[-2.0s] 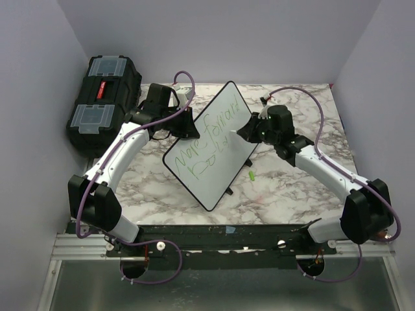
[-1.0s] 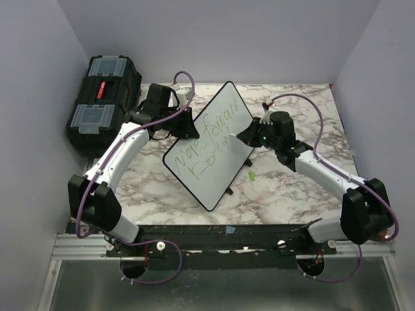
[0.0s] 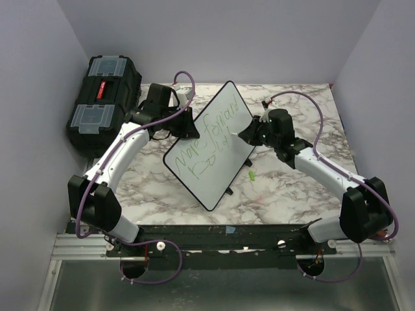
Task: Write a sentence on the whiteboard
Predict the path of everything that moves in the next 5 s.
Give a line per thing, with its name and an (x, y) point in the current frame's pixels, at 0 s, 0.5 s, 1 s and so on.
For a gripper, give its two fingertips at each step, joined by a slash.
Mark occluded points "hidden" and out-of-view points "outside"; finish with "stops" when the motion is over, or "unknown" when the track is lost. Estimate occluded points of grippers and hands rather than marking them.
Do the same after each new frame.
white marker pen: (246, 135) (248, 131) (248, 130) (248, 131) (249, 132) (250, 128) (249, 125) (252, 134) (254, 142) (254, 148) (252, 140)
robot's right gripper: (240, 135)/(241, 135) (243, 131)/(244, 131) (240, 129)/(241, 129) (240, 130)/(241, 130) (241, 134)/(243, 134) (242, 127)/(243, 127) (241, 124)/(242, 124) (244, 133)/(245, 134) (246, 143)/(247, 143) (245, 148)/(246, 148) (240, 147)/(241, 147)

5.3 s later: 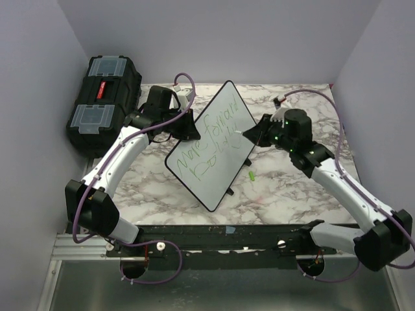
white marker pen: (251, 135) (265, 131) (268, 132) (268, 133) (268, 133) (268, 134) (268, 135) (275, 133) (290, 127) (301, 133) (306, 136)
robot's left gripper: (198, 136)/(200, 137) (197, 136)/(199, 137) (197, 136)/(199, 137) (192, 135)/(197, 136) (192, 139)/(200, 141) (189, 141)/(199, 144) (183, 135)/(195, 139) (179, 131)/(192, 135) (201, 143)/(216, 146) (235, 160)/(246, 159) (252, 169)/(258, 168)
robot's right gripper: (245, 133)/(246, 133) (261, 124)/(262, 124) (262, 130)/(263, 130) (262, 130)/(263, 130) (262, 131)/(263, 131) (261, 132)/(263, 132) (261, 133)/(263, 133) (262, 132)/(263, 132) (284, 120)/(285, 121) (296, 125)/(297, 126) (301, 128)/(303, 129)

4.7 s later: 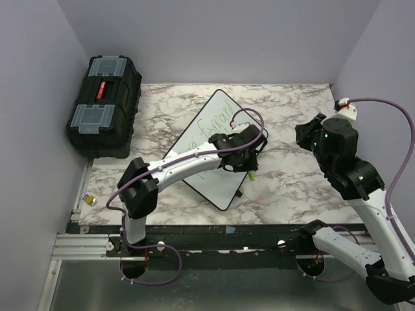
white marker pen: (305, 135) (307, 137) (307, 137) (307, 139) (306, 141) (305, 142) (306, 142) (308, 144) (310, 140) (290, 136) (268, 131)
green marker cap: (252, 176) (252, 176) (252, 176) (251, 176) (251, 176) (251, 176) (251, 176) (250, 177) (253, 156) (241, 138) (229, 121)
robot's left gripper: (247, 169)/(255, 168) (254, 168)/(259, 167) (250, 172)/(256, 170) (249, 171)/(254, 170) (247, 174)/(253, 172) (245, 173)/(252, 172) (248, 173)/(251, 172) (248, 175)/(249, 175) (254, 152)/(255, 151) (230, 128)/(231, 128) (224, 115)/(224, 115)
robot's right gripper: (299, 126)/(301, 127) (301, 129)/(303, 130) (301, 131)/(303, 132) (300, 134)/(302, 135) (299, 136)/(301, 136) (299, 136)/(301, 136) (299, 137)/(301, 137) (302, 138)/(303, 138) (306, 133)/(307, 133) (283, 131)/(284, 130) (262, 127)/(263, 126)

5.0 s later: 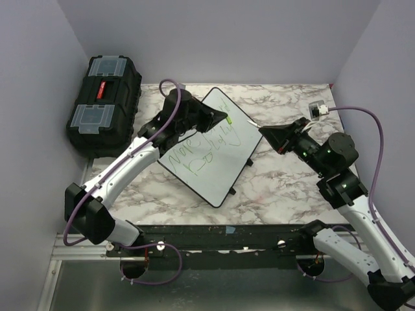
white marker pen: (267, 131) (260, 128) (255, 125) (252, 125) (250, 126) (255, 125) (263, 129) (261, 152) (258, 176) (255, 192) (250, 198)
green marker cap: (229, 120) (227, 119) (226, 119) (227, 119) (257, 117) hidden (350, 147) stops
robot's left gripper: (224, 114)/(224, 114) (221, 112)/(222, 110) (221, 117)/(222, 116) (224, 118)/(224, 117) (225, 119)/(225, 118) (225, 118)/(225, 118) (220, 127)/(224, 117) (202, 141)/(217, 128) (190, 131)/(205, 125) (186, 130)/(202, 127) (184, 132)/(200, 129)
robot's right gripper: (262, 127)/(262, 126) (255, 123)/(256, 122) (248, 121)/(249, 121) (246, 122)/(247, 122) (244, 124)/(245, 124) (247, 124)/(248, 124) (260, 117)/(261, 117) (264, 144)/(265, 145) (256, 178)/(257, 178) (248, 188)/(248, 188) (246, 187)/(253, 192)

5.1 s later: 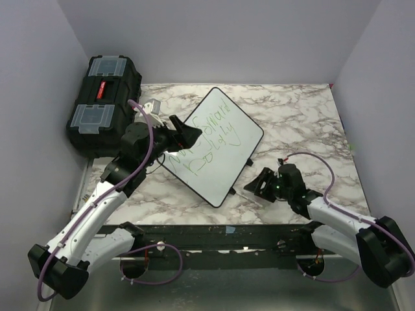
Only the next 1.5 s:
robot's left gripper: (183, 132)/(200, 130) (169, 136)/(190, 136) (151, 139)/(176, 143) (146, 145)/(171, 151)
robot's right gripper: (245, 186)/(255, 192) (255, 163)/(272, 169) (267, 145)/(285, 150) (276, 144)/(294, 150)

